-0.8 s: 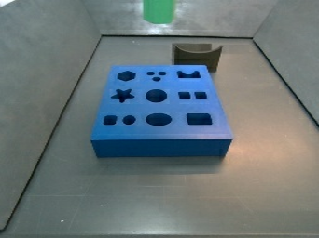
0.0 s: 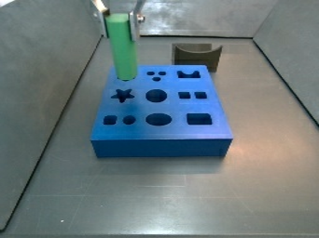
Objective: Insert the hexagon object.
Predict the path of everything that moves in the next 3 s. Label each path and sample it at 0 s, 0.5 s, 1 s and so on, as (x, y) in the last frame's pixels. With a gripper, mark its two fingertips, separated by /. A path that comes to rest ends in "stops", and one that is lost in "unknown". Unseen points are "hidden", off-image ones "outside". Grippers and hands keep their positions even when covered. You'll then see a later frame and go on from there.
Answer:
green hexagonal peg: (123, 47) (127, 54) (120, 52) (123, 53) (126, 54) (123, 58) (120, 62)
robot gripper: (106, 38)/(134, 41) (114, 45)/(136, 49) (108, 43)/(128, 48) (112, 44)/(130, 50) (115, 45)/(131, 52) (114, 49)/(128, 57) (112, 54)/(125, 63)

